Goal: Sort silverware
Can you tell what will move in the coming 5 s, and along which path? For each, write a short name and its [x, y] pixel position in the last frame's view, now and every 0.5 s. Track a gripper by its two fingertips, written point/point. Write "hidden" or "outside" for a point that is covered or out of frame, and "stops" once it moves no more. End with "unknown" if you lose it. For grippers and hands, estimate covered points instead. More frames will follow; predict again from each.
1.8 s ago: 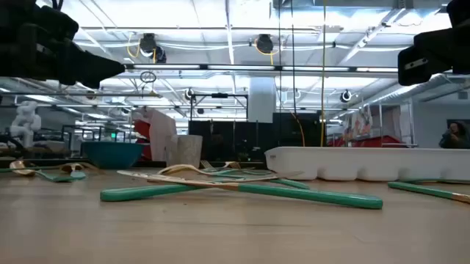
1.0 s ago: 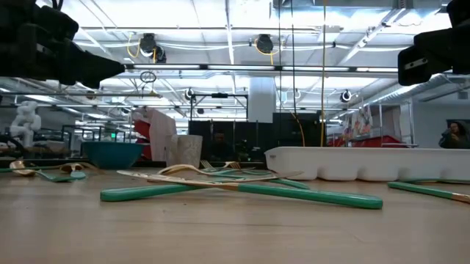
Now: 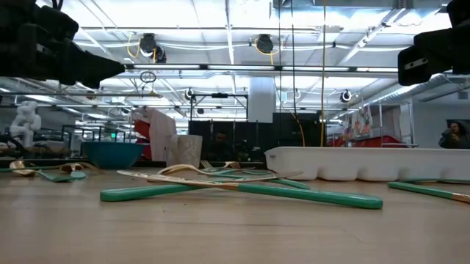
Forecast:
green-handled gold spoon: [464, 182] [464, 182] [464, 182] [464, 182] [464, 182] [464, 182] [464, 182] [464, 182] [465, 181] [455, 130] [368, 79]
robot's left gripper: [124, 71]/[120, 68] [124, 71]/[120, 68] [125, 57]/[121, 54] [117, 11]/[113, 4] outside [157, 48]/[153, 40] [153, 43]/[147, 35] [153, 43]/[147, 35] stops
robot's right gripper: [418, 39]/[418, 39] [409, 21]/[409, 21] [411, 6]/[411, 6] outside [376, 20]/[369, 29] [451, 98]/[443, 104] outside outside outside outside [354, 75]/[354, 75]

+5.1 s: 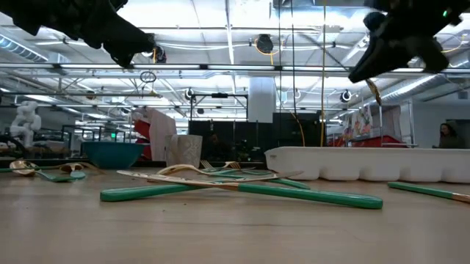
green-handled gold spoon: [347, 70] [335, 100] [323, 124] [316, 130] [318, 133] [326, 134] hidden hidden hidden hidden hidden
robot's left gripper: [153, 47]/[147, 39] [154, 52]/[149, 44] [153, 55]/[148, 48] [154, 61]/[150, 55] [181, 53]/[181, 47] [186, 78]/[186, 74] [186, 79]/[186, 75] [185, 80]/[186, 76] [191, 63]/[190, 57] [182, 40]/[177, 30] [182, 40]/[177, 30]
robot's right gripper: [351, 79]/[351, 79] [340, 112]/[340, 112] [329, 117]/[329, 117] [327, 130]/[327, 130] [304, 114]/[304, 114] [318, 136]/[318, 136] [321, 158]/[321, 158] [318, 158]/[309, 157] [297, 114]/[290, 112] [415, 124]/[399, 127] [276, 88]/[268, 88]

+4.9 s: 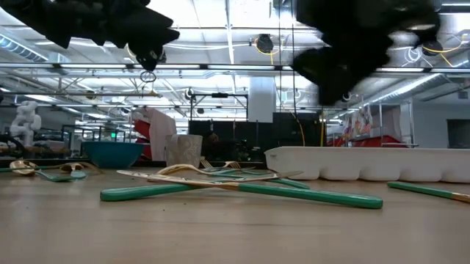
green-handled gold knife: [238, 175] [238, 175] [238, 175] [238, 175] [238, 175] [237, 175] [234, 155] [259, 120] [322, 99] [374, 110] [376, 134]
robot's left gripper: [179, 35]/[172, 24] [180, 74]/[181, 67] [170, 93]/[172, 90] [162, 103]/[165, 101] [159, 107]/[161, 106] [159, 107]/[161, 106] [159, 107]/[161, 106] [158, 108]/[161, 106] [156, 110]/[158, 109] [156, 111]/[158, 110] [162, 104]/[164, 102]
robot's right gripper: [326, 108]/[312, 110] [246, 103]/[243, 99] [250, 148]/[243, 144] [235, 162]/[226, 158] [235, 176]/[225, 172] [234, 178]/[233, 177] [230, 157]/[230, 157] [249, 118]/[249, 118] [318, 84]/[318, 84] [380, 105]/[380, 105] [379, 132]/[379, 132]

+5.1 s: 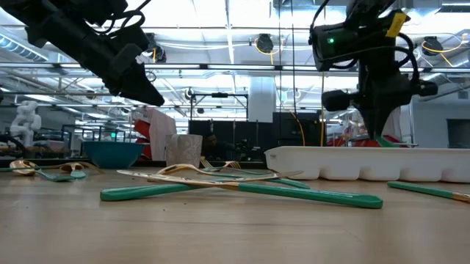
robot's left gripper: [161, 104]/[164, 102] [161, 103]/[163, 103] [160, 103]/[163, 102] [160, 103]/[163, 103] [160, 103]/[163, 103] [167, 93]/[170, 92] [169, 92]/[172, 90] [160, 106]/[162, 105] [158, 107]/[160, 107] stops
robot's right gripper: [376, 136]/[376, 136] [378, 152]/[378, 152] [385, 164]/[385, 164] [388, 166]/[388, 166] [391, 166]/[376, 166] [335, 107]/[324, 104] [252, 66]/[253, 65] [235, 122]/[227, 117] [226, 141]/[217, 137] [233, 151]/[224, 147] [235, 160]/[225, 157]

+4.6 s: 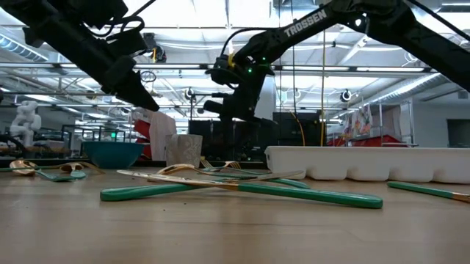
green-handled gold fork: [221, 168] [222, 164] [222, 159] [222, 155] [251, 121] [274, 117] [285, 137] [280, 140] hidden hidden hidden
robot's left gripper: [157, 109]/[158, 109] [156, 109]/[158, 109] [156, 109]/[158, 109] [156, 109]/[158, 109] [155, 111]/[156, 111] [154, 111]/[156, 111] [150, 118]/[151, 119] stops
robot's right gripper: [234, 151]/[225, 147] [235, 165]/[225, 162] [229, 163]/[229, 163] [227, 148]/[227, 148] [260, 100]/[260, 100] [273, 116]/[273, 116] [280, 130]/[280, 130] [274, 134]/[274, 134] [276, 149]/[276, 149] [281, 151]/[281, 151] [280, 151]/[277, 151]

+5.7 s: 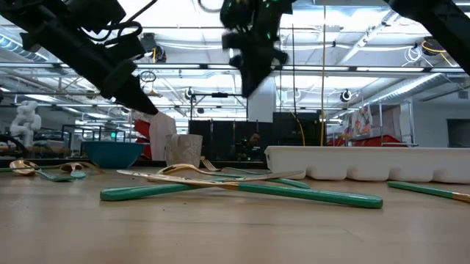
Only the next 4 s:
robot's left gripper: [155, 113]/[157, 112] [159, 109]/[161, 107] [159, 109]/[161, 108] [157, 111]/[160, 110] [155, 114]/[157, 113] [154, 115]/[156, 114] [154, 115]/[156, 114] [153, 117]/[155, 116] [149, 121]/[150, 120]
robot's right gripper: [247, 98]/[244, 98] [237, 112]/[240, 115] [229, 145]/[235, 148] [229, 149]/[239, 149] [241, 165]/[248, 163] [233, 165]/[240, 164] [225, 159]/[233, 159] [224, 148]/[230, 147] [230, 167]/[235, 164]

